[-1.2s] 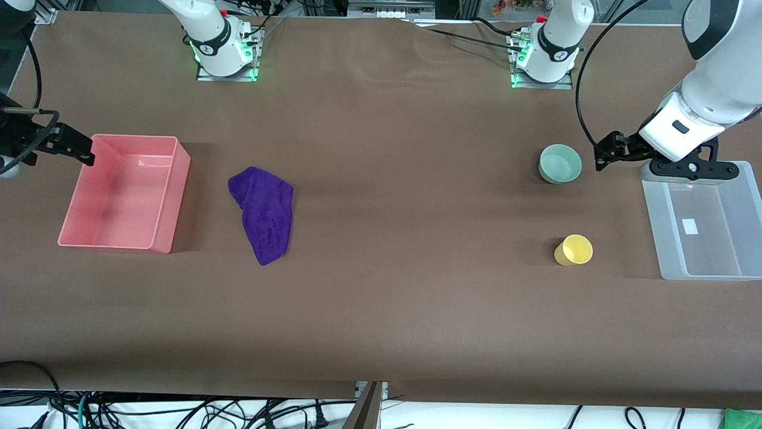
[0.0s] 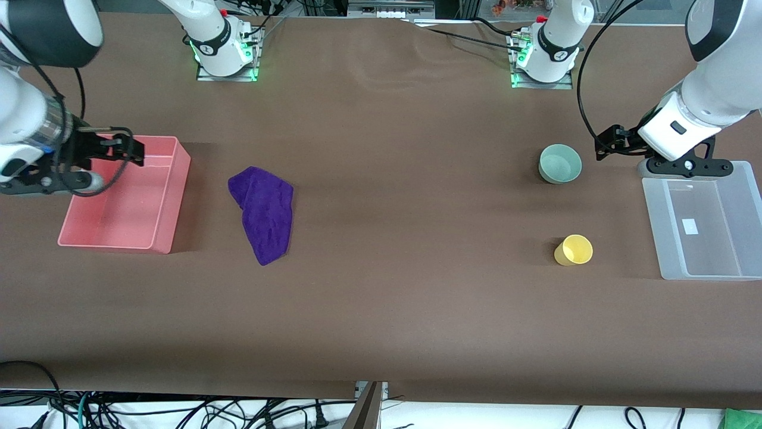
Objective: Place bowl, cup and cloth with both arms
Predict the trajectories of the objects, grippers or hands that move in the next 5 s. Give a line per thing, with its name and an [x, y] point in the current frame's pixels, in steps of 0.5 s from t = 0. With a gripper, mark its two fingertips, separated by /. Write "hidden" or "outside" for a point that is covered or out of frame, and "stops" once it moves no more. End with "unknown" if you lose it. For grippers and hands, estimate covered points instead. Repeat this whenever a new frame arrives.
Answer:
purple cloth: [263, 212] [263, 212] [263, 212] [263, 212] [265, 214] [264, 215] [226, 211] [141, 197] [122, 191] [135, 193] [138, 195]
green bowl: [560, 163] [560, 163] [560, 163] [560, 163] [559, 164] [567, 166] [614, 169] [685, 187] [695, 204] [691, 210] [692, 211]
robot's left gripper: [599, 155]/[644, 158] [585, 151]/[625, 158] [579, 167]/[610, 181] [562, 168]/[588, 185] [563, 177]/[573, 187] [572, 183]/[573, 184] [623, 180]/[624, 181] [715, 205]/[716, 206] [704, 224]/[705, 225] [714, 214]/[730, 232] [683, 210]/[715, 234]
robot's right gripper: [91, 165]/[139, 162] [155, 181]/[195, 180] [204, 200]/[239, 201] [247, 215]/[278, 215] [259, 213]/[285, 213] [269, 214]/[275, 214] [222, 211]/[228, 211] [121, 190]/[127, 188] [103, 184]/[109, 182] [125, 185]/[132, 183] [100, 194]/[129, 187]

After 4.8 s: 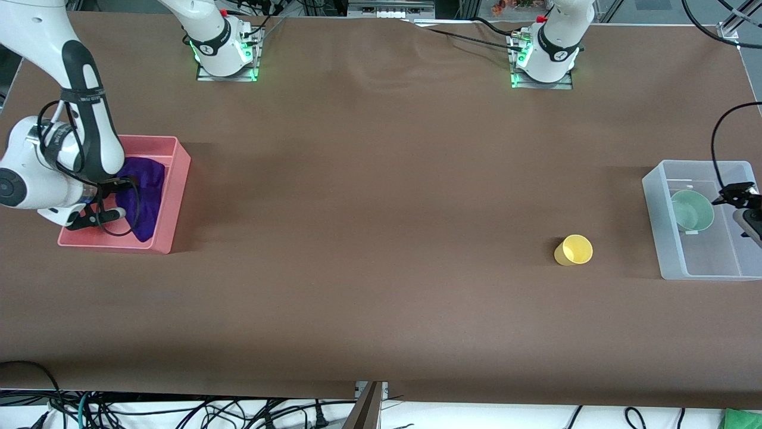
yellow cup: [574, 250] [574, 250] [573, 250] [579, 244] [603, 230] [638, 224] [673, 217] [695, 213] stops
robot's left gripper: [714, 203]/[742, 231] [630, 221]/[664, 235] [587, 245]/[611, 247] [579, 247]/[580, 247] [628, 219]/[630, 219] [725, 200]/[727, 201] [709, 213]/[711, 214] [704, 202]/[731, 215] [672, 183]/[715, 203] [594, 180]/[635, 198] [625, 168]/[674, 175]
robot's right gripper: [115, 189]/[135, 184] [91, 194]/[130, 182] [77, 173]/[126, 163] [35, 155]/[88, 148] [41, 153]/[93, 148] [46, 154]/[98, 149] stops

